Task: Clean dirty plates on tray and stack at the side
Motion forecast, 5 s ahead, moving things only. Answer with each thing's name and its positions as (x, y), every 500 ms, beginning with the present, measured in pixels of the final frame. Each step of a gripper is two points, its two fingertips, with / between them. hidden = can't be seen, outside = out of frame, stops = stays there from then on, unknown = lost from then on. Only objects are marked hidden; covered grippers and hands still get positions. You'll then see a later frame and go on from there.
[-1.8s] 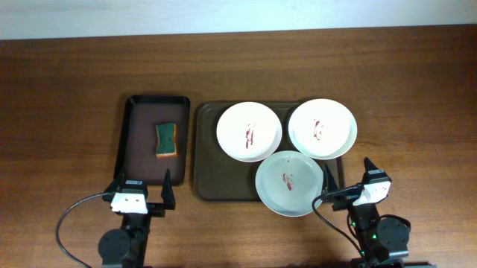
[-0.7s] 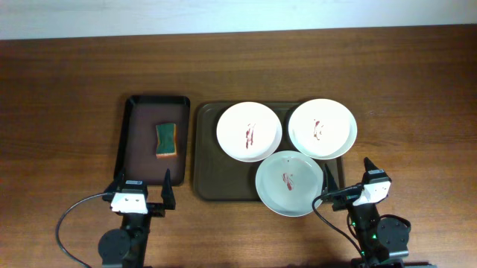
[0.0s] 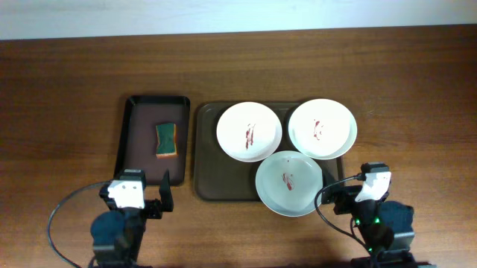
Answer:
green and orange sponge: (166, 140) (166, 140) (166, 140) (166, 140) (167, 140) (170, 141) (180, 144) (176, 137) (160, 107) (149, 88) (142, 73)
robot's left gripper: (127, 172)/(167, 173) (129, 160)/(168, 160) (148, 131)/(172, 131) (157, 138)/(174, 138) (161, 139)/(175, 138) (170, 140)/(170, 140) (187, 144)/(187, 144) (177, 134)/(177, 134) (156, 106)/(156, 106) (147, 88)/(147, 88) (142, 76)/(142, 76)
robot's right gripper: (324, 170)/(360, 167) (314, 162)/(349, 163) (311, 167)/(345, 169) stops

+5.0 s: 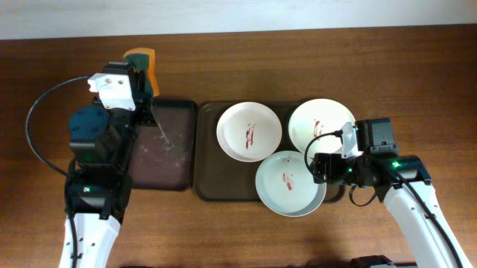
green and orange sponge: (142, 73) (142, 71) (153, 91) (163, 118) (169, 140) (188, 141) (225, 145) (249, 153) (272, 162) (284, 171) (281, 171)
pale blue plate: (290, 183) (290, 183) (290, 183) (290, 183) (287, 184) (281, 185) (280, 182) stops
pinkish white plate: (249, 132) (249, 132) (249, 132) (249, 132) (247, 132) (243, 132) (238, 132) (236, 132) stops
robot's left gripper: (142, 76)/(142, 76) (141, 74)/(141, 74) (151, 92)/(151, 92) (163, 115)/(163, 115) (169, 137)/(169, 137) (175, 134)/(175, 134) (255, 143)/(255, 143) (284, 168)/(284, 168) (277, 162)/(277, 162) (269, 155)/(269, 155) (287, 178)/(287, 178)
robot's right gripper: (311, 168)/(345, 170) (311, 168)/(345, 170) (311, 168)/(345, 170) (311, 168)/(345, 170) (316, 187)/(322, 188) (311, 184)/(312, 185) stops

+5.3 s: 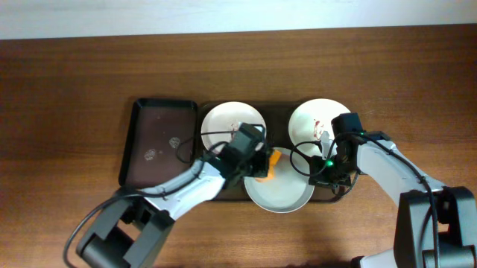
green and orange sponge: (267, 165) (203, 150) (172, 142) (174, 145) (174, 146) (174, 148) (173, 150) (170, 152) stops
pale blue plate: (279, 179) (301, 159) (304, 144) (309, 133) (344, 123) (397, 131) (396, 151) stops
robot's left gripper: (266, 161)/(266, 161) (207, 148)/(207, 148) (170, 138)/(170, 138) (165, 139)/(182, 143) (177, 134)/(177, 134) (166, 149)/(188, 150) (175, 154)/(178, 154) (154, 149)/(178, 151) (166, 151)/(182, 151) (163, 153)/(177, 152) (166, 153)/(172, 152)
robot's right gripper: (310, 183)/(310, 183) (333, 158)/(333, 158) (332, 134)/(332, 134) (330, 127)/(330, 127) (372, 136)/(372, 136) (430, 156)/(430, 156) (415, 160)/(422, 170) (319, 129)/(330, 131) (302, 137)/(312, 137) stops

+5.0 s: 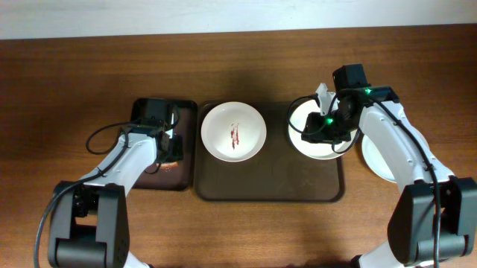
green and orange sponge: (169, 151) (168, 152) (168, 155) (169, 145) (169, 125) (160, 97) (150, 86) (149, 85) (148, 83) (146, 77) (159, 107)
pinkish white plate: (233, 132) (233, 132) (234, 133) (236, 142) (239, 156) stops
robot's left gripper: (166, 153)/(173, 152) (169, 157)/(169, 157) (169, 157)/(169, 157) (171, 151)/(171, 151) (166, 128)/(166, 128) (158, 100)/(158, 100) (147, 92)/(147, 92) (147, 92)/(147, 92) (147, 90)/(147, 90) (146, 85)/(146, 85) (153, 95)/(153, 95)
robot's right gripper: (302, 137)/(312, 138) (296, 138)/(305, 138) (258, 134)/(269, 132) (269, 155)/(269, 155) stops

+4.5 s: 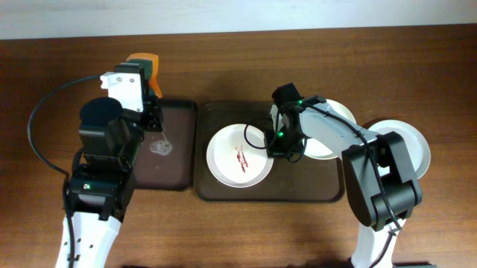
green and orange sponge: (146, 77) (160, 109) (173, 141) (215, 150) (246, 156) (234, 151) (210, 148) (182, 146) (176, 145) stops
robot's left gripper: (145, 85)/(145, 85) (155, 98)/(155, 98) (171, 142)/(171, 142) (220, 134)/(220, 134) (250, 160)/(250, 160) (238, 153)/(238, 153) (198, 130)/(198, 130) (173, 145)/(182, 146) (178, 140)/(181, 140) (173, 146)/(182, 147) (160, 136)/(186, 139)

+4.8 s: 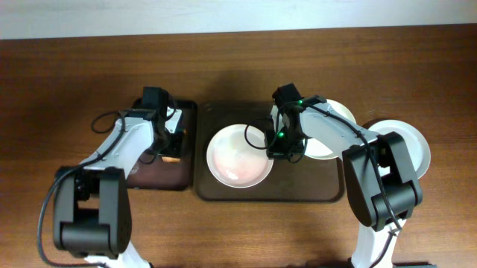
pinkish white plate: (240, 156) (249, 144) (258, 133) (272, 127) (316, 135) (361, 144) (397, 151) stops
cream white plate: (323, 129) (323, 129) (323, 129) (323, 129) (323, 129) (323, 129) (323, 129) (323, 129) (320, 130) (290, 138) (272, 142)
robot's left gripper: (167, 149)/(181, 151) (160, 138)/(187, 142) (160, 138)/(188, 142) (160, 138)/(188, 141) (160, 138)/(188, 141) (160, 138)/(188, 141) (160, 138)/(188, 141) (160, 139)/(188, 141) (160, 139)/(188, 142) (160, 139)/(188, 142) (166, 143)/(187, 146)
robot's right gripper: (270, 157)/(270, 158) (298, 132)/(298, 132) (288, 121)/(288, 121) (306, 117)/(306, 117) (412, 141)/(412, 141) (425, 163)/(430, 171) (365, 129)/(377, 135) (348, 126)/(358, 128) (348, 134)/(352, 135) (334, 136)/(334, 136) (298, 140)/(298, 140)

